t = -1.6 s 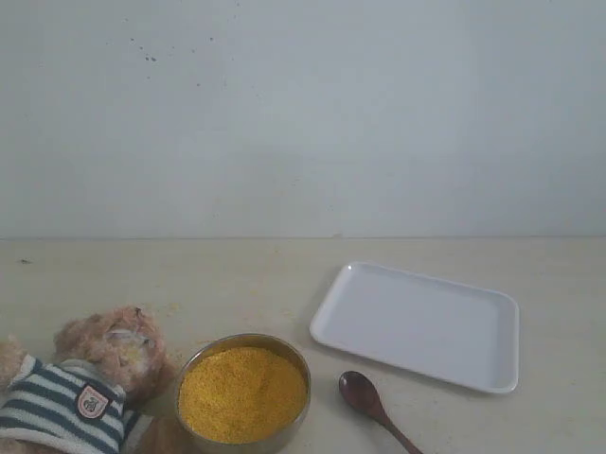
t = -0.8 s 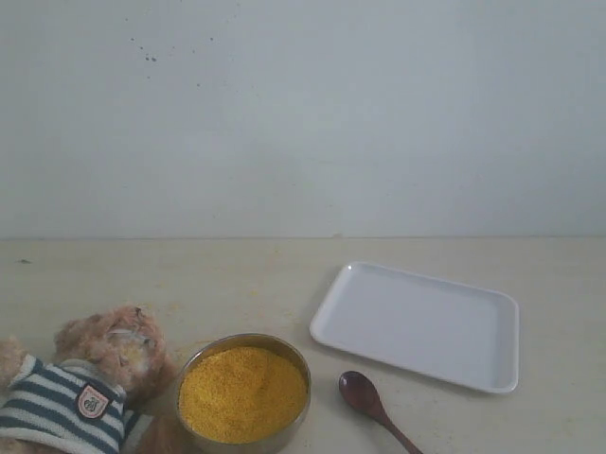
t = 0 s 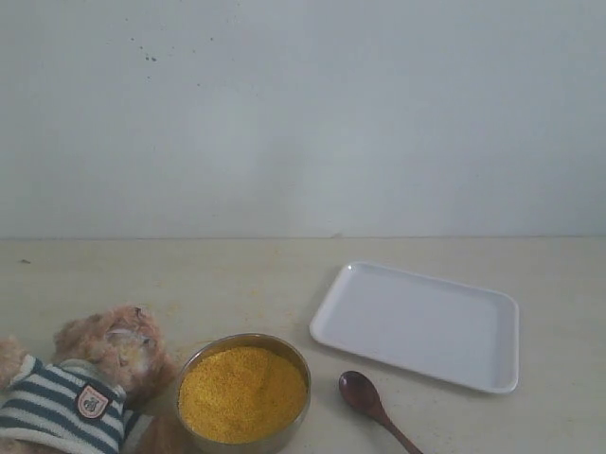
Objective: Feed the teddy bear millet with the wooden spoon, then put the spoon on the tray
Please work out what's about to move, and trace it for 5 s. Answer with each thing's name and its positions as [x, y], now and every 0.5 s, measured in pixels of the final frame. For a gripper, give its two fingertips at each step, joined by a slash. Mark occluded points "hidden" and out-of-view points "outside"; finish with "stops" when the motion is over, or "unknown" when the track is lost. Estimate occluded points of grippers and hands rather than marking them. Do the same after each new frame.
teddy bear in striped sweater: [83, 399] [83, 399] [83, 399] [84, 399] [84, 399] [83, 385] [68, 354] [98, 323] [96, 310] [98, 292] [98, 285]
robot's left gripper: outside outside outside/[3, 398] outside/[59, 419] [25, 452]/[114, 450] outside [32, 383]/[70, 376] [96, 351]/[125, 344] [101, 335]/[130, 326] [114, 308]/[141, 297] [115, 303]/[142, 292]

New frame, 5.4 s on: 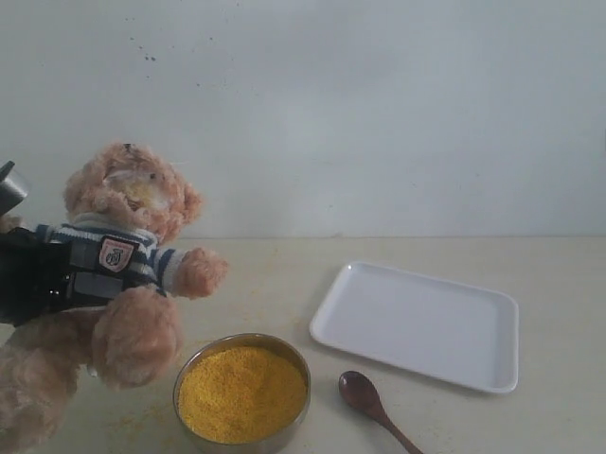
teddy bear in striped sweater: [98, 288] [98, 288] [98, 291] [98, 291] [98, 290] [98, 288] [99, 287] [100, 290] [89, 281] [80, 285] [74, 293]
wooden spoon: [382, 416] [382, 416] [382, 416] [382, 416] [382, 416] [382, 416] [379, 418] [374, 422] [390, 384] [364, 367] [325, 359]
robot's left gripper: [115, 302]/[142, 293] [115, 302]/[142, 293] [113, 305]/[141, 297] [113, 305]/[141, 297] [114, 301]/[142, 291] [115, 301]/[142, 291] [115, 301]/[142, 291] [119, 303]/[145, 294] [102, 292]/[130, 286] [72, 267]/[104, 258] [55, 284]/[89, 280]
robot's right gripper: outside outside [437, 381]/[460, 361] [398, 436]/[436, 400] outside/[435, 423] outside/[439, 450] outside outside [432, 452]/[444, 441] [410, 355]/[420, 338] [332, 327]/[336, 309]

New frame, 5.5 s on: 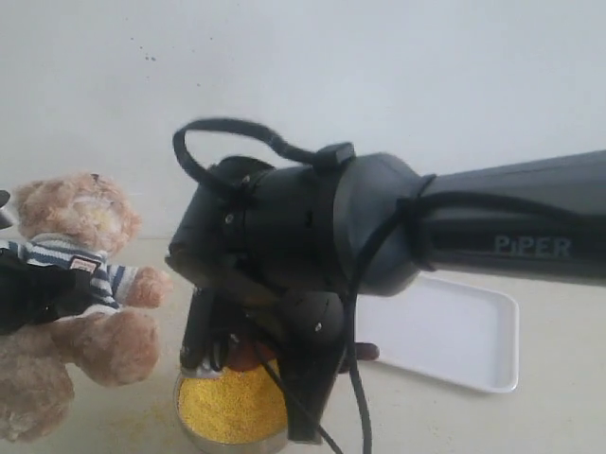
teddy bear in striped sweater: [68, 302] [70, 305] [70, 305] [70, 305] [70, 308] [74, 315] [80, 331] [80, 354] [71, 373] [76, 380] [80, 388]
wooden spoon: [287, 352] [314, 384] [312, 401] [298, 395] [290, 378] [283, 382] [285, 375] [292, 353] [298, 347] [284, 338] [271, 330]
robot's left gripper: [65, 308]/[98, 302] [70, 310]/[103, 303] [71, 310]/[103, 303] [71, 310]/[104, 304] [70, 312]/[103, 306] [77, 318]/[109, 313] [84, 329]/[115, 326] [70, 377]/[103, 369] [29, 450]/[67, 440] outside/[81, 452] [68, 443]/[101, 426]
robot's right gripper: [340, 364]/[342, 345] [368, 393]/[368, 374] [361, 417]/[363, 396] [346, 419]/[349, 399] [318, 380]/[323, 362] [322, 415]/[330, 399] [348, 395]/[355, 381] [331, 383]/[339, 372] [346, 378]/[355, 367] [324, 356]/[336, 348] [307, 363]/[319, 351]

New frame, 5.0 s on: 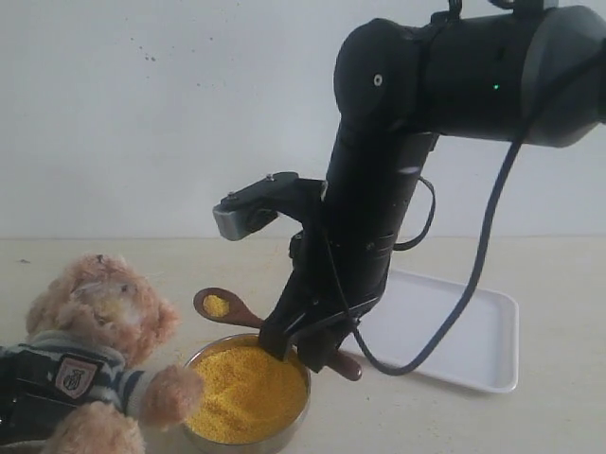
teddy bear in striped sweater: [80, 388] [80, 404] [79, 417] [78, 423] [79, 428] [83, 425] stops
wooden spoon: [271, 330] [277, 324] [268, 321] [238, 326] [207, 327] [172, 318] [170, 318] [165, 326] [156, 307] hidden [178, 326]
robot's left gripper: [68, 443]/[101, 426] outside/[99, 441] outside outside outside outside stops
robot's right gripper: [307, 363]/[319, 351] [314, 356]/[324, 349] [316, 341]/[327, 332] [310, 367]/[319, 352] [261, 359]/[270, 342] [234, 344]/[241, 324] [232, 345]/[239, 324] [227, 354]/[234, 332] [227, 331]/[233, 310] [220, 334]/[223, 311] [233, 349]/[235, 327]

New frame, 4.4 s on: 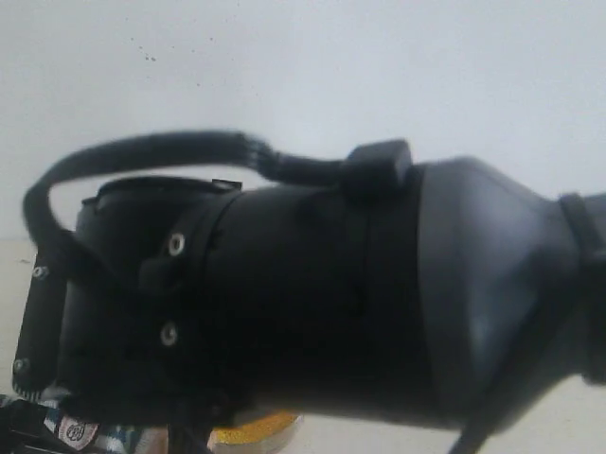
teddy bear in striped sweater: [83, 425] [83, 425] [85, 422] [86, 416] [88, 408] [86, 396] [76, 374] [80, 354] [79, 344] [77, 337] [76, 333]
wooden spoon: hidden [173, 333] [198, 299] [257, 285] [321, 319] [323, 338] [318, 324] [296, 313] [286, 334] [278, 363] [273, 384]
robot's left gripper: outside outside outside outside outside outside/[113, 452] [70, 425]/[102, 405] [68, 384]/[100, 368] [96, 378]/[124, 361] [88, 356]/[116, 339] [87, 356]/[116, 339]
robot's right gripper: [217, 324]/[220, 301] [239, 350]/[240, 328] [240, 335]/[243, 313] [311, 285]/[317, 265] [372, 357]/[379, 337] [380, 379]/[386, 359] [364, 323]/[371, 305] [337, 321]/[337, 303] [341, 347]/[340, 330] [328, 384]/[327, 367] [322, 393]/[323, 375]

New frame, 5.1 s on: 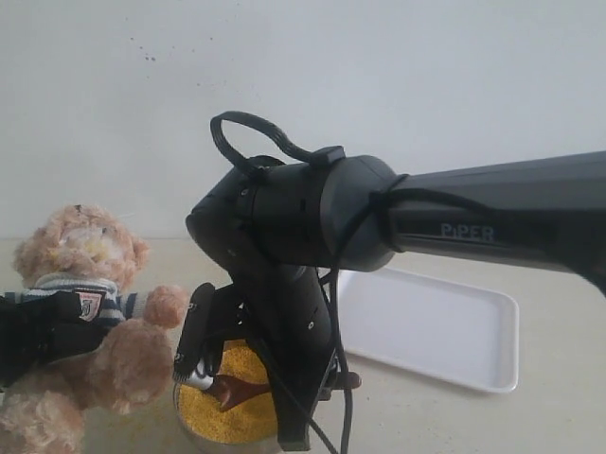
teddy bear in striped sweater: [76, 333] [76, 333] [95, 339] [87, 367] [77, 390] [75, 390] [73, 385] [73, 389] [74, 397] [77, 409] [78, 413]
wooden spoon: [273, 386] [278, 374] [290, 362] [272, 351] [271, 348] [274, 337] [283, 329] [268, 333] [224, 331] [163, 324] [151, 324]
robot's left gripper: [87, 356]/[116, 339] [87, 356]/[116, 339] [105, 363]/[131, 347] [93, 416]/[115, 395] outside/[95, 444] [70, 452]/[97, 431] [70, 448]/[97, 427] outside/[97, 435] outside outside outside
robot's right gripper: [321, 396]/[321, 378] [328, 389]/[331, 372] [337, 380]/[341, 364] [310, 380]/[318, 366] [308, 380]/[318, 367] [307, 382]/[319, 370] [315, 362]/[328, 350] [295, 370]/[309, 358] [294, 371]/[306, 358] [239, 374]/[250, 357] [215, 348]/[221, 328]

